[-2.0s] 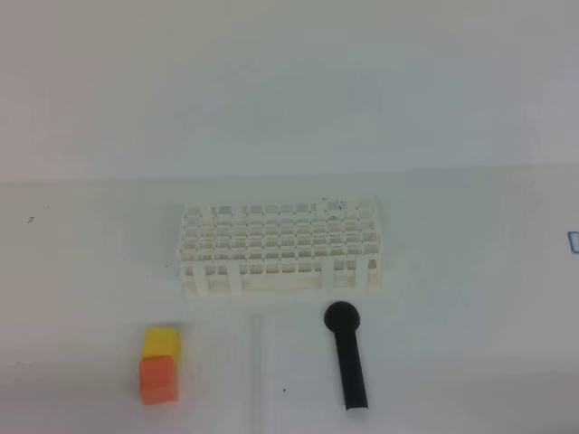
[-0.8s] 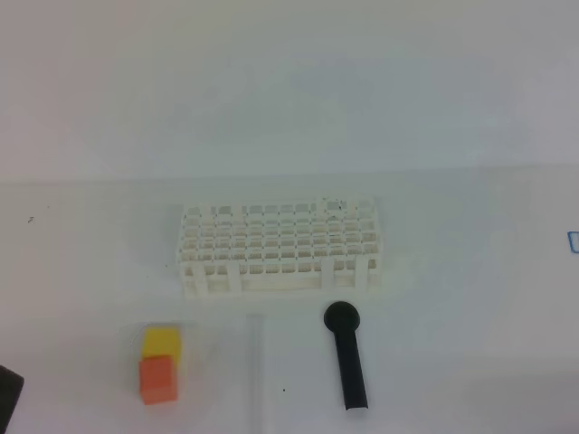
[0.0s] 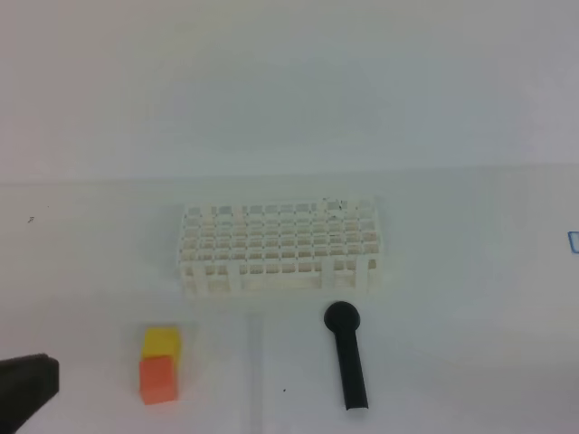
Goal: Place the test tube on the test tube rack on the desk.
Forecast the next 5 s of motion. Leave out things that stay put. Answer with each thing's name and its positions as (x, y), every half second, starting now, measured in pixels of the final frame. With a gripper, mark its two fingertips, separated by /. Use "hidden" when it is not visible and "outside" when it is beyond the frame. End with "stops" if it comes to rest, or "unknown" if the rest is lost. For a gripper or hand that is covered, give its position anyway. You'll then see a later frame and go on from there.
left gripper: (58, 367)/(49, 357) (82, 375)/(78, 366) (106, 384)/(107, 374) (124, 401)/(128, 383) (106, 398)/(112, 376) (118, 404)/(123, 384) (147, 363)/(151, 344) (217, 432)/(226, 423) (233, 409)/(243, 409) (222, 417)/(269, 416) (228, 419)/(271, 419)

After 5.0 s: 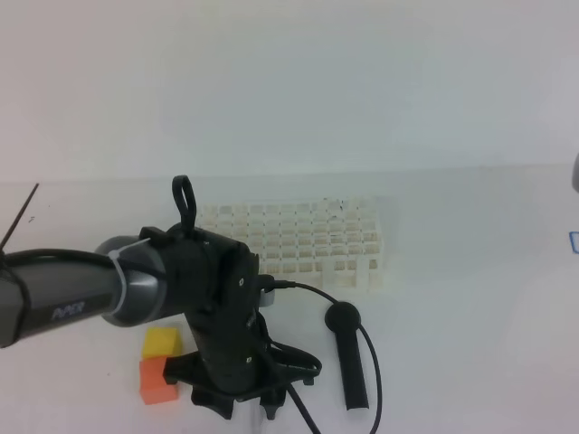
clear glass test tube: (256, 376) (259, 368) (265, 349) (271, 277) (337, 288) (325, 235) (243, 204) (269, 247) (294, 291) (319, 323) (328, 335)
left gripper: (228, 419)/(271, 419) (235, 409)/(268, 409) (252, 384)/(274, 383) (256, 314)/(268, 308) (324, 336)/(327, 324) (328, 285)/(327, 272) (264, 259)/(261, 242) (281, 300)/(277, 280) (299, 342)/(293, 317) (321, 376)/(314, 348) (330, 388)/(323, 360)
right gripper: outside outside outside outside outside outside (491, 214)/(497, 203) (457, 227)/(462, 215) (423, 241)/(428, 227) (403, 249)/(407, 235) (390, 257)/(400, 236)

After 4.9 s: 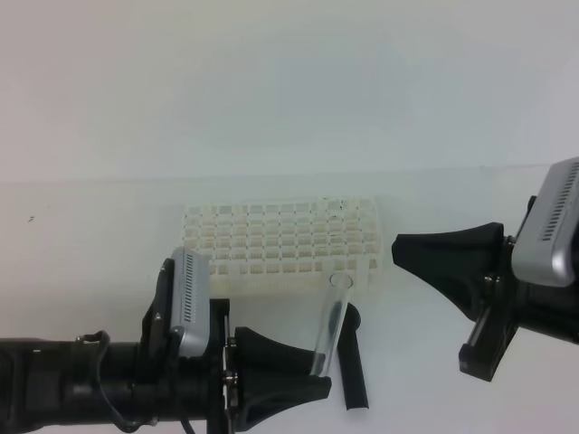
clear glass test tube: (328, 335) (328, 335) (330, 341) (333, 321) (335, 301) (347, 279) (393, 245) (436, 232) (468, 305) (438, 323) (406, 324)
left gripper: (330, 388)/(323, 360) (329, 388)/(322, 360) (331, 390)/(324, 362) (334, 370)/(328, 342) (337, 350)/(333, 323) (340, 333)/(336, 306) (345, 324)/(331, 299) (346, 315)/(327, 292) (332, 307)/(327, 285) (213, 247)/(206, 216) (156, 216)/(145, 182)
right gripper: (394, 253)/(398, 239) (377, 273)/(405, 227) (332, 289)/(352, 242) (326, 281)/(340, 240) (319, 272)/(329, 237) (323, 258)/(329, 228) (365, 220)/(376, 193) (405, 205)/(419, 180) (432, 275)/(445, 251) (406, 294)/(418, 271) (376, 294)/(388, 274)

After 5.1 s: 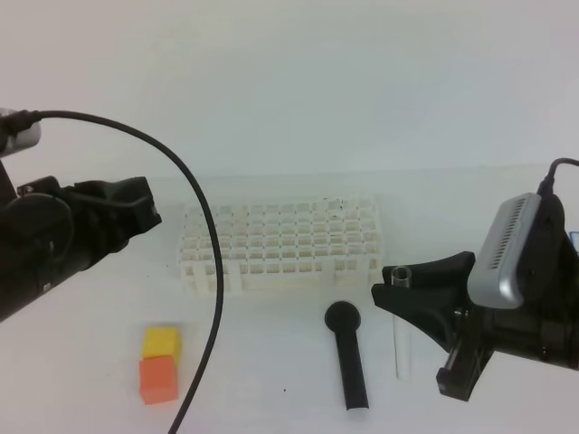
clear glass test tube: (403, 324) (403, 321) (406, 322) (410, 324) (414, 326) (415, 326) (415, 326) (414, 293) (309, 245) (203, 207) (181, 225)
left gripper: (156, 215)/(145, 182) (156, 215)/(145, 182) (118, 257)/(110, 231) (68, 315)/(62, 298) (17, 373)/(14, 365) outside outside outside outside outside outside
right gripper: (373, 294)/(385, 274) (373, 293)/(384, 273) (375, 294)/(386, 274) (378, 296)/(389, 276) (382, 298)/(393, 278) (383, 298)/(394, 278) (383, 298)/(394, 278) (392, 253)/(406, 237) (279, 205)/(295, 189) (168, 163)/(185, 150) (141, 186)/(158, 173)

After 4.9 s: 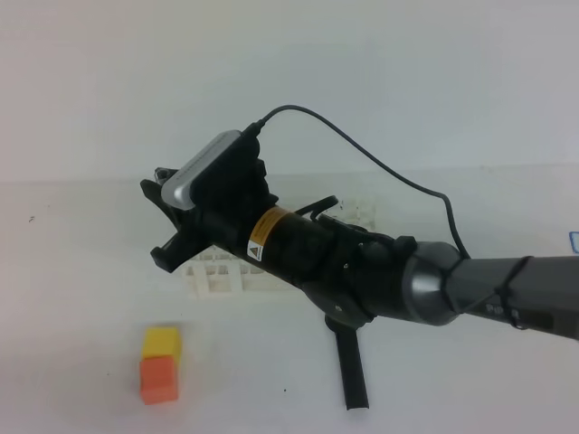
clear glass test tube: (181, 224) (182, 230) (185, 239) (188, 246) stops
right gripper: (141, 185)/(157, 172) (143, 192)/(159, 179) (148, 200)/(164, 186) (153, 197)/(171, 181) (162, 186)/(184, 167) (204, 116)/(228, 100) (246, 47)/(271, 33) (244, 61)/(270, 45) (381, 70)/(419, 36) outside outside

